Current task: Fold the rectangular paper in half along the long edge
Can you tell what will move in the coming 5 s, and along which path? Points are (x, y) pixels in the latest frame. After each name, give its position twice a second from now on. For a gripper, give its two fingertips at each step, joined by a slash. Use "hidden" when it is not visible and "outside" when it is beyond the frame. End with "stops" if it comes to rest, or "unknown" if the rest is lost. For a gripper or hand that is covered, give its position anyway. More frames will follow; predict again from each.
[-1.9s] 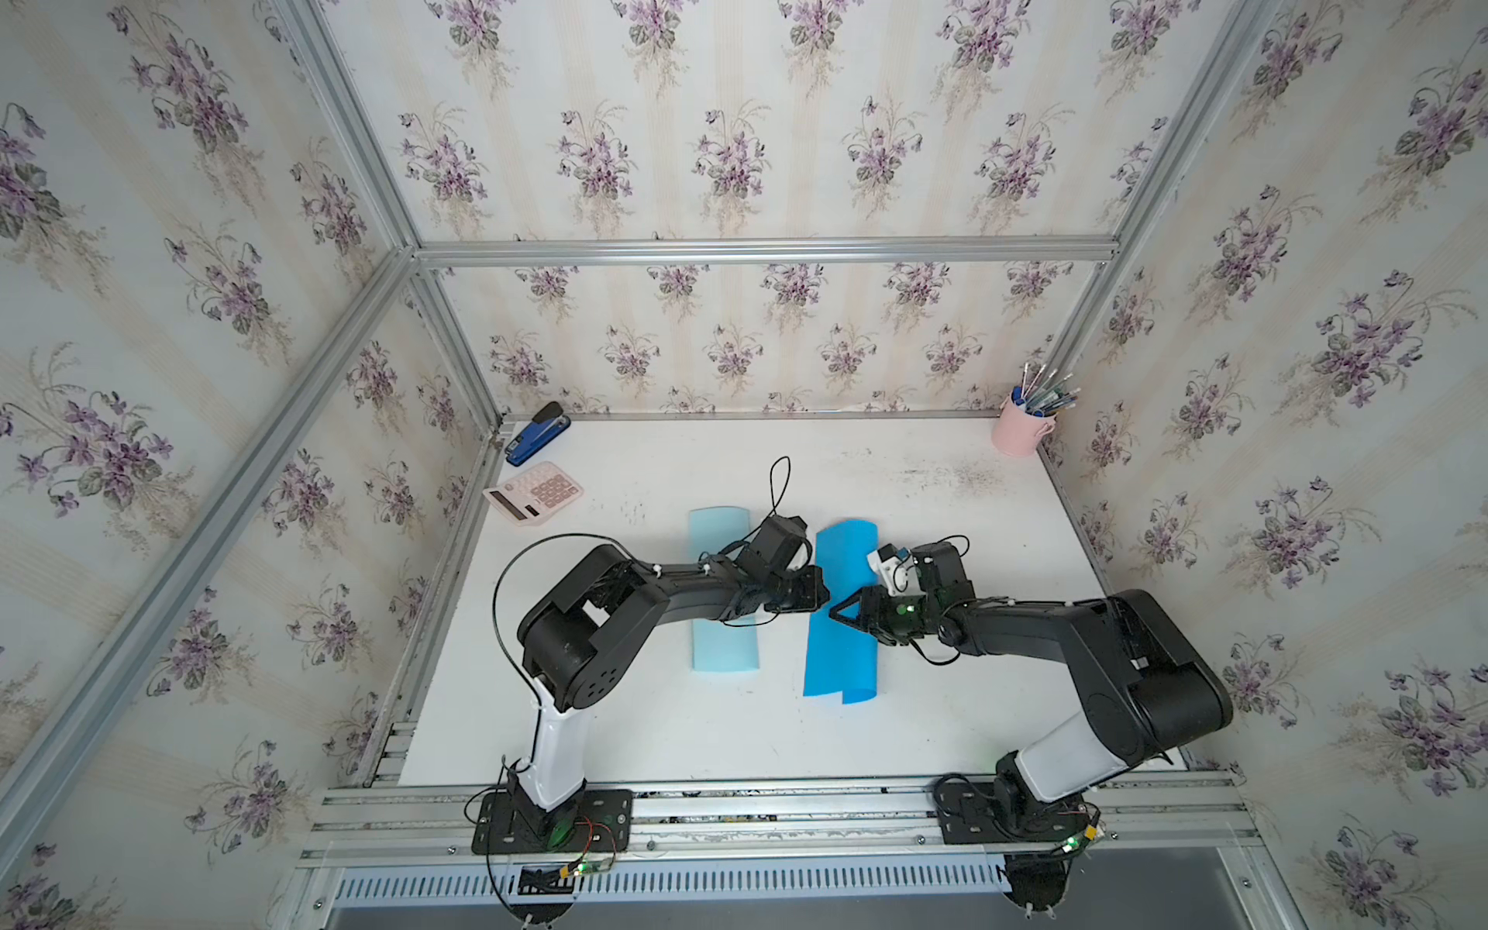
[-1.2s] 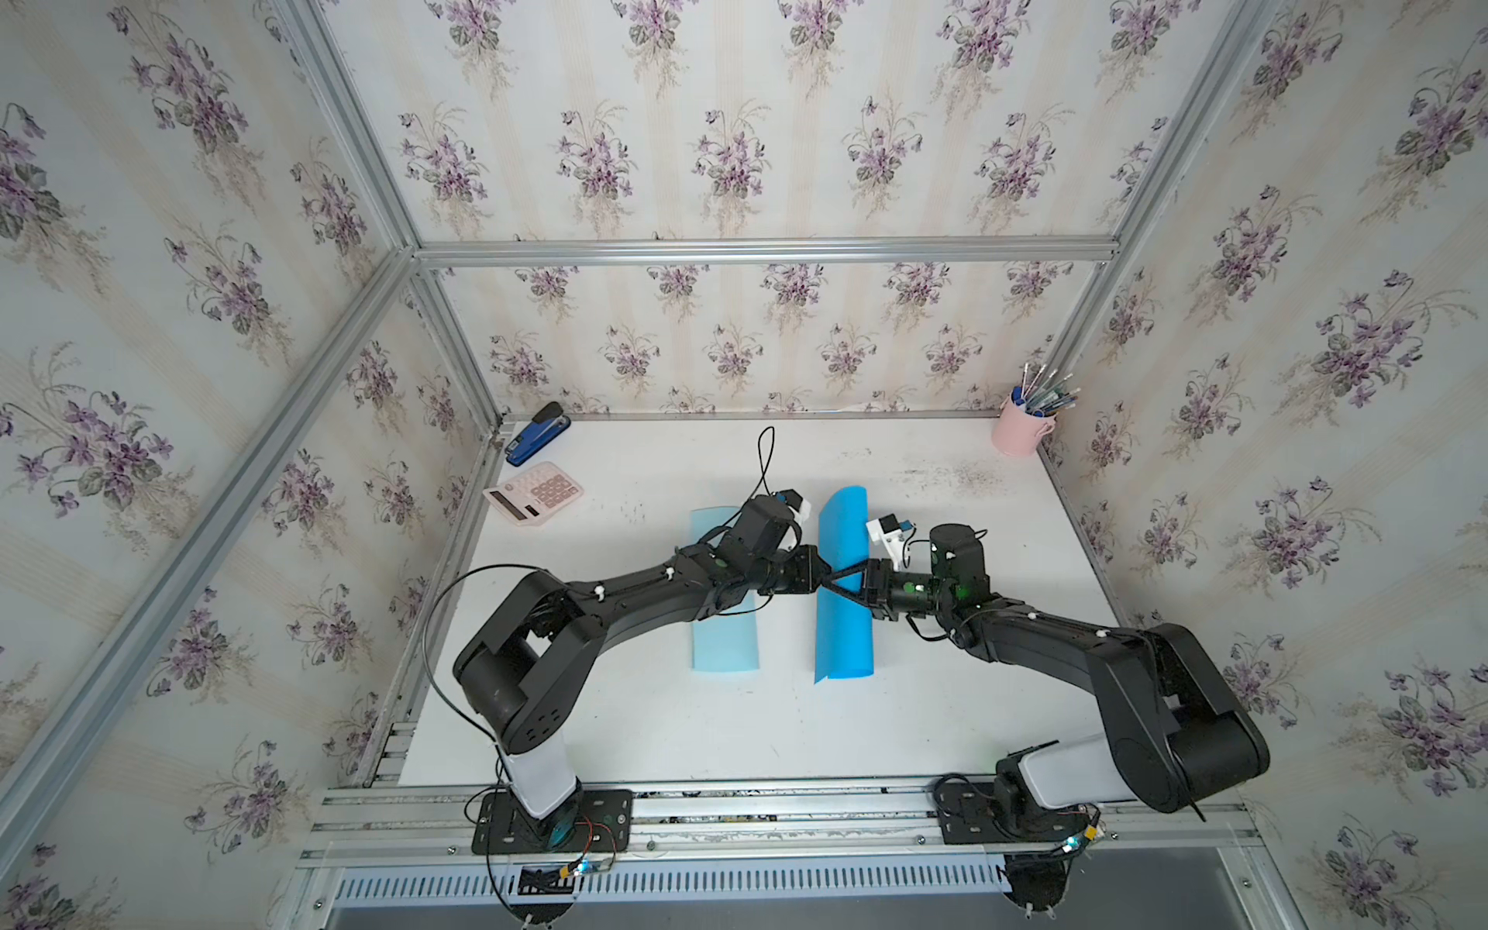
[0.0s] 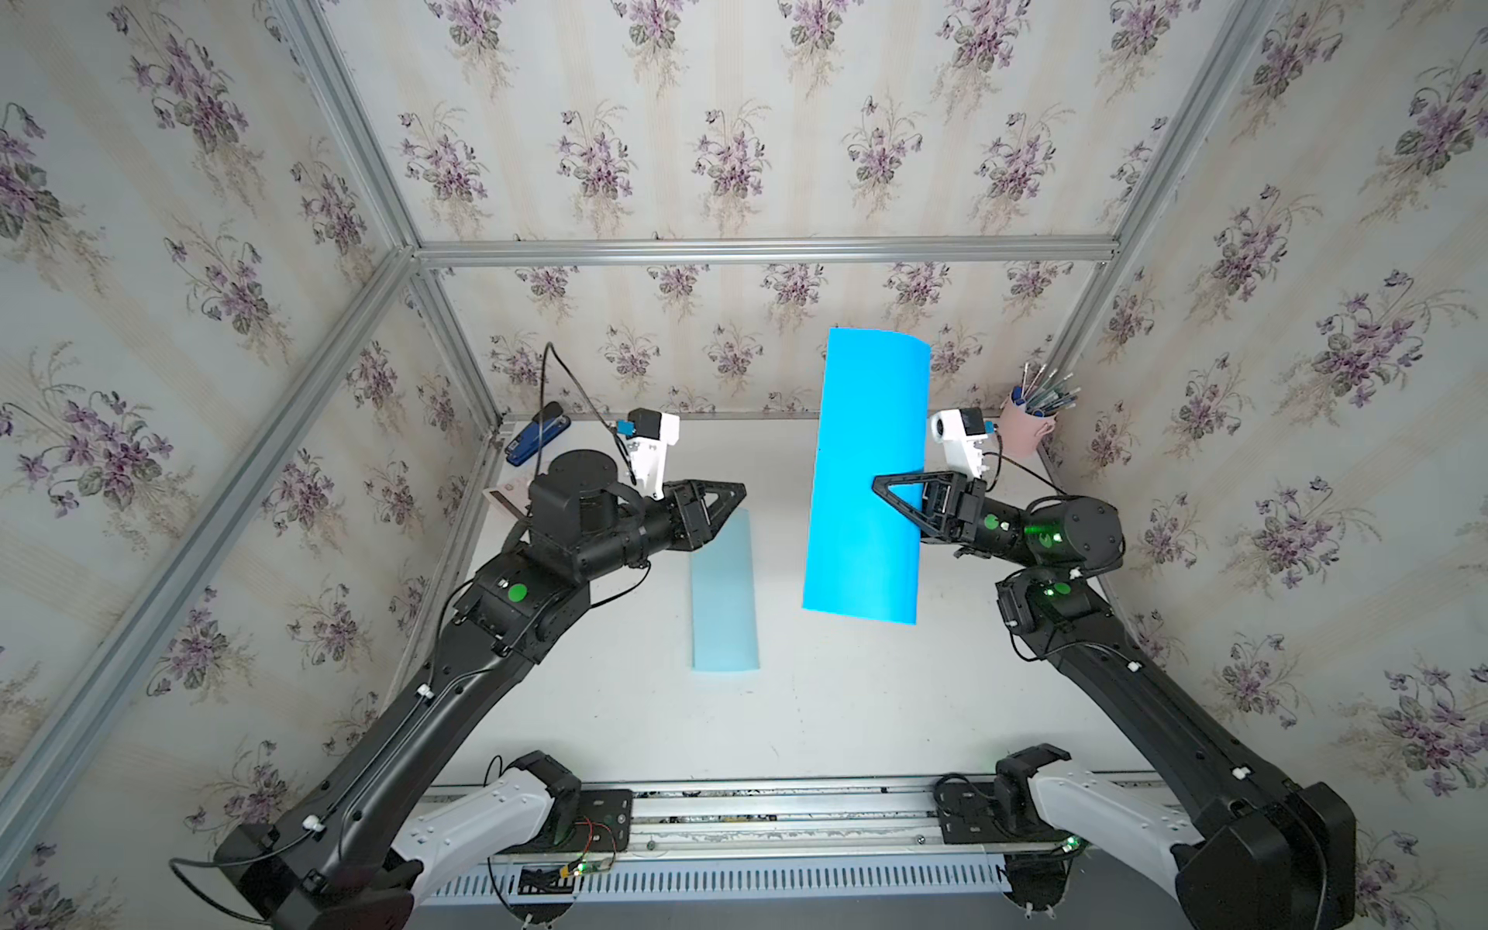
robot's left gripper: (731, 492)/(744, 491) (773, 492)/(783, 492) (822, 494)/(832, 496) (842, 505)/(855, 508) (861, 513)/(861, 513) (849, 517)/(849, 517) (833, 521)/(834, 522) (830, 518)/(838, 522) (834, 523)/(854, 531) (854, 531)/(856, 531) (850, 528)/(850, 528)
robot's right gripper: (874, 483)/(861, 488) (903, 473)/(880, 478) (887, 480)/(869, 486) (883, 472)/(865, 478) (872, 466)/(856, 473) (877, 463)/(858, 470) (878, 465)/(858, 472) (874, 469)/(857, 474) (876, 469)/(855, 476) (878, 471)/(854, 478) (876, 459)/(856, 463)

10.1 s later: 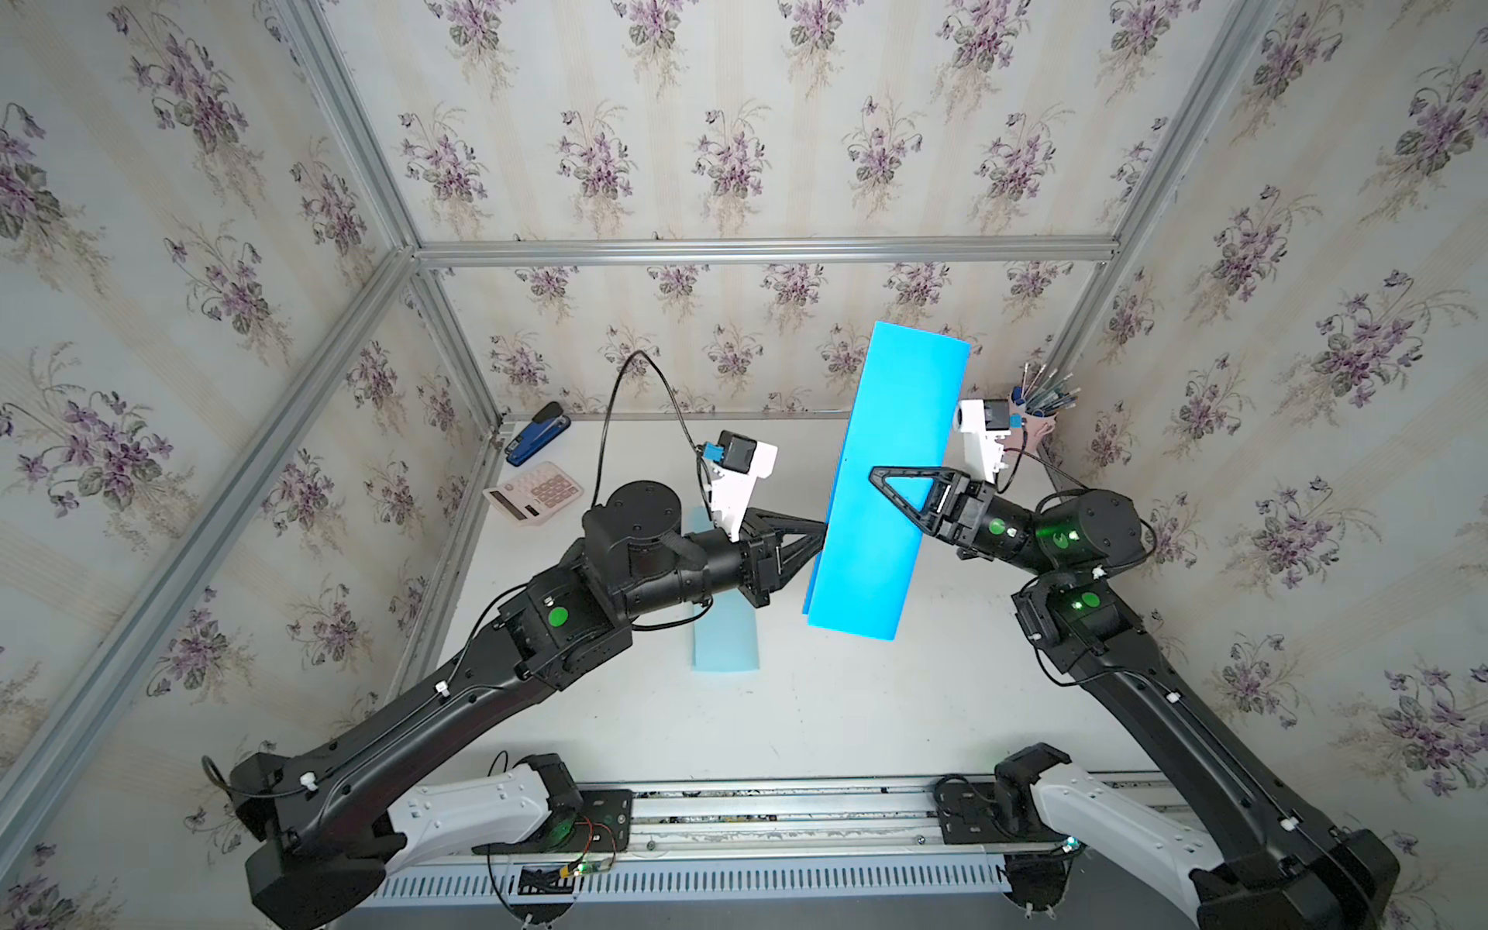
bright blue paper: (886, 479) (887, 491) (880, 508) (872, 514) stops
robot's left gripper: (826, 529)/(831, 533) (782, 503)/(806, 522) (810, 511)/(833, 533) (822, 511)/(845, 532) (839, 519)/(849, 528) (846, 523)/(848, 524) (841, 521)/(842, 521) (839, 518)/(839, 519) (842, 525)/(842, 525) (844, 522)/(848, 527) (855, 519)/(863, 529)
robot's right gripper: (873, 472)/(868, 472) (876, 489)/(869, 486) (872, 504)/(863, 501) (859, 512)/(852, 510) (850, 514)/(844, 512) (854, 510)/(849, 508) (862, 517)/(852, 509) (877, 527)/(868, 518) stops

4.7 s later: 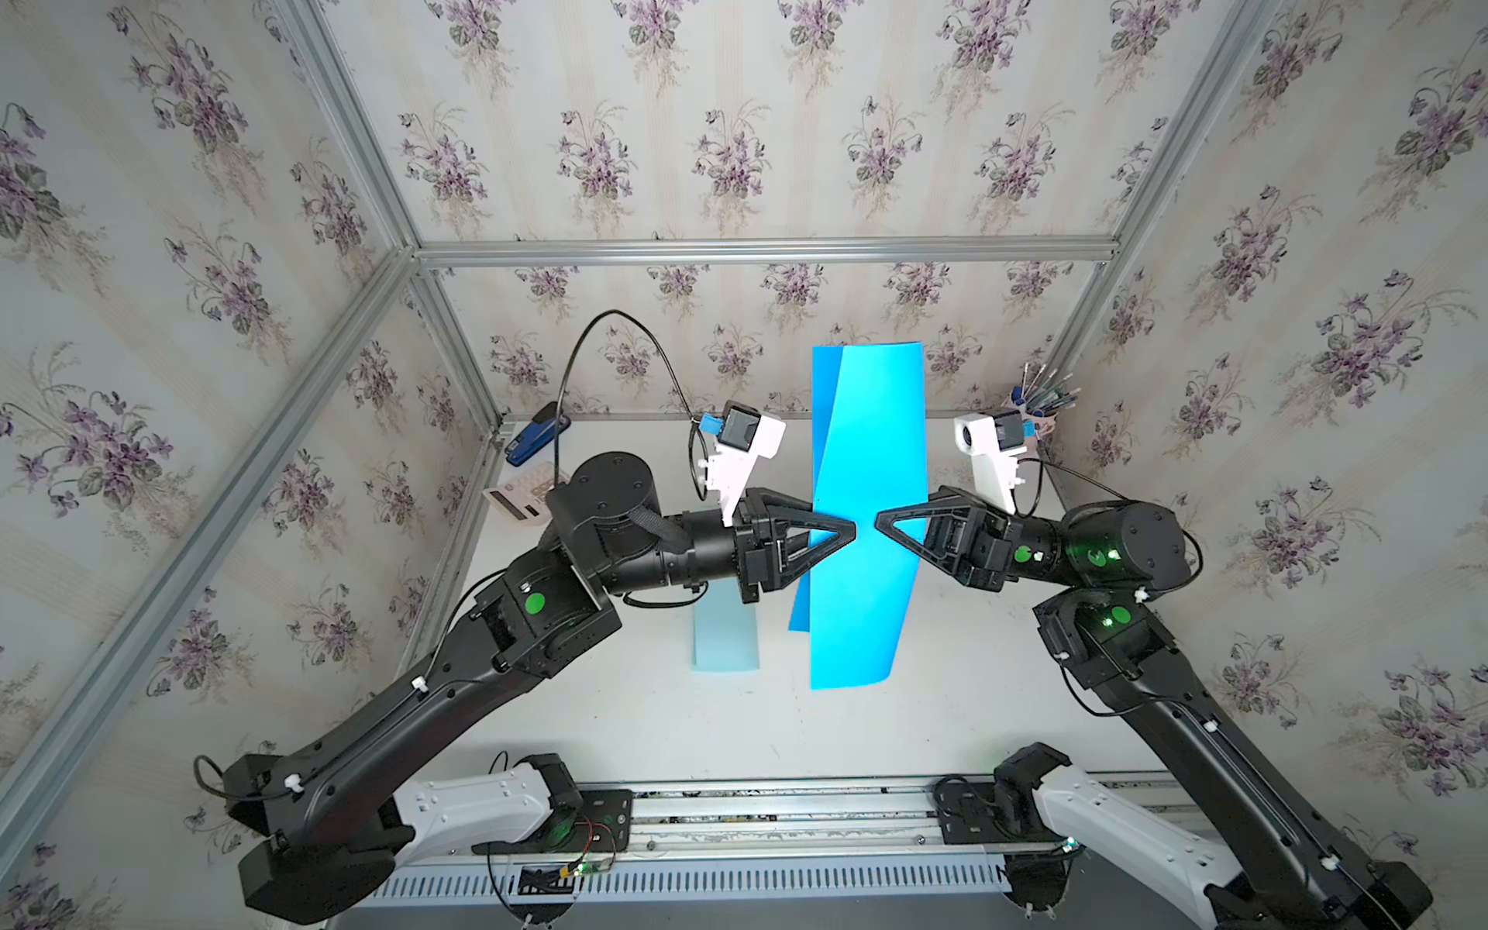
robot's left gripper: (845, 519)/(854, 530) (863, 523)/(868, 528) (863, 523)/(863, 524) (865, 523)/(865, 523) (871, 529)/(872, 529) (872, 536)/(872, 536) (870, 538)/(870, 539) (869, 544)/(869, 544) (868, 545)/(868, 545) (870, 548)/(870, 548) (863, 533)/(863, 534)
robot's right gripper: (878, 519)/(875, 516) (874, 521)/(872, 518) (890, 520)/(884, 510) (897, 520)/(896, 518) (896, 496)/(895, 495) (908, 476)/(903, 465) (913, 441)/(912, 441) (920, 411)/(917, 403) (945, 389)/(943, 387) (952, 379)/(951, 379) (962, 438)/(951, 418)

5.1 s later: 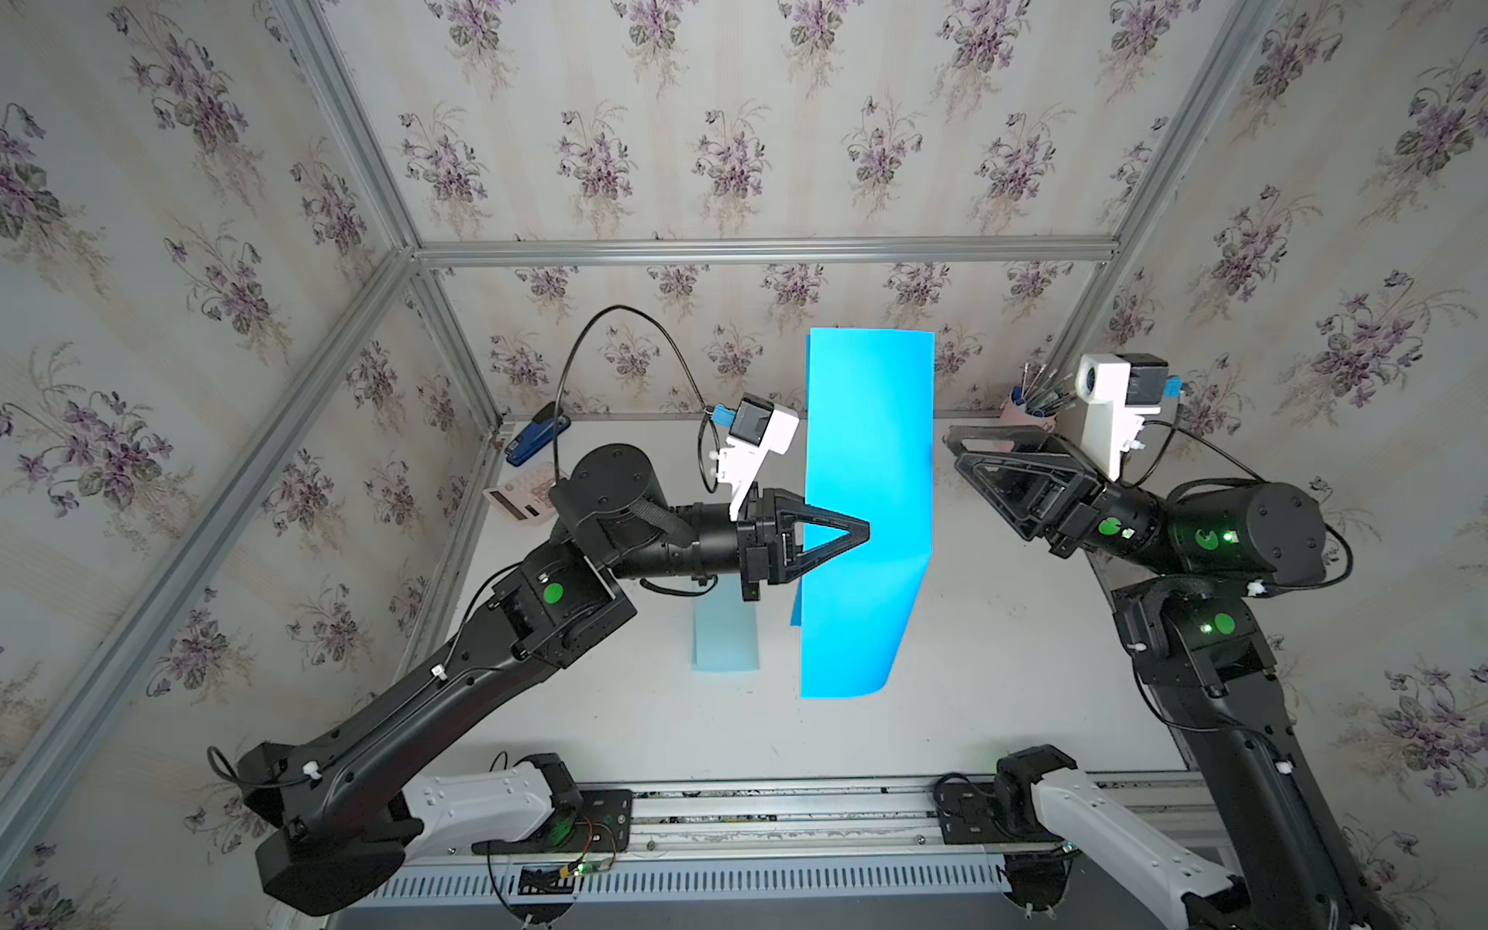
bright blue paper: (867, 507) (880, 492) (902, 489) (900, 491) (892, 495) (888, 493) (890, 489) (893, 480) (895, 471) (895, 466) (877, 453)
robot's left gripper: (867, 528)/(867, 529) (882, 512)/(882, 513) (895, 504)/(895, 505) (894, 500)/(894, 500) (893, 501)/(894, 502) (894, 502)/(894, 502) (894, 495)/(894, 495) (897, 489)/(897, 489) (901, 485)/(902, 485) (904, 482)/(905, 482) (872, 474)/(873, 475)
robot's right gripper: (957, 454)/(946, 434) (949, 494)/(936, 476) (941, 511)/(940, 510) (938, 529)/(935, 525) (936, 551)/(935, 551) (940, 569)/(936, 565) (938, 583)/(938, 583) (938, 598)/(937, 597) (938, 612)/(936, 610) (936, 618)/(933, 616) (928, 535)/(931, 530)

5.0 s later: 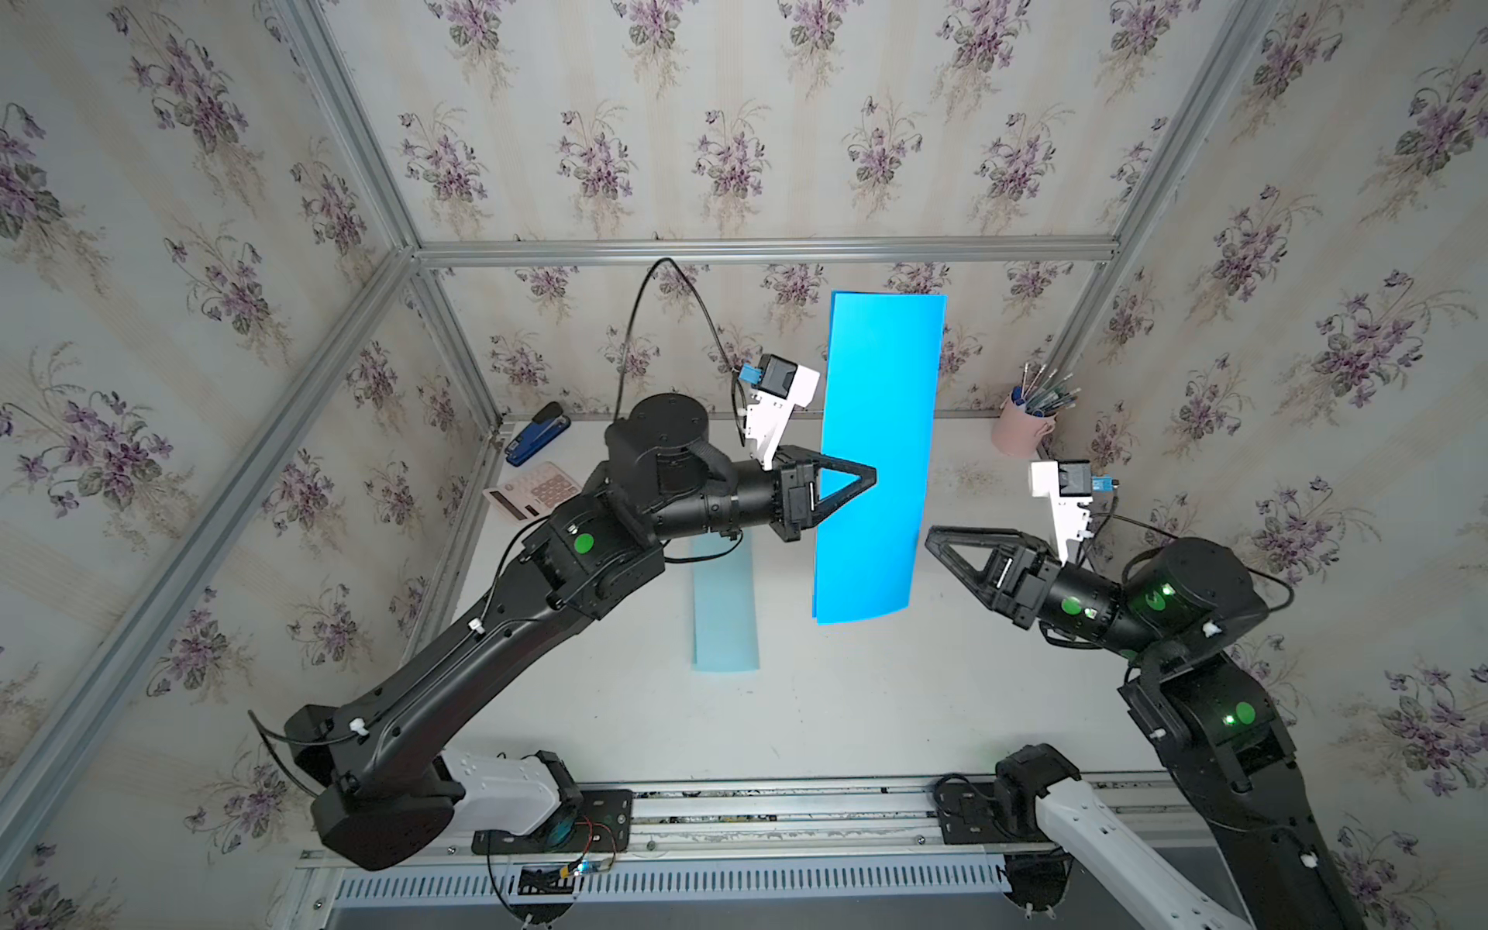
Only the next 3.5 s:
bright blue paper: (877, 453) (811, 535) (825, 553) (810, 563) (797, 560) stops
robot's left gripper: (872, 474)/(872, 474) (814, 542)/(814, 543) (826, 560)/(826, 560) (811, 569)/(853, 578) (775, 511)/(837, 518) (551, 540)/(615, 536) (563, 549)/(618, 545) (579, 538)/(632, 540)
robot's right gripper: (928, 535)/(931, 530) (968, 533)/(1008, 549) (988, 550)/(1033, 567) (978, 545)/(1046, 568) (963, 519)/(1028, 545) (940, 555)/(1002, 557) (943, 547)/(1002, 551) (938, 527)/(994, 529)

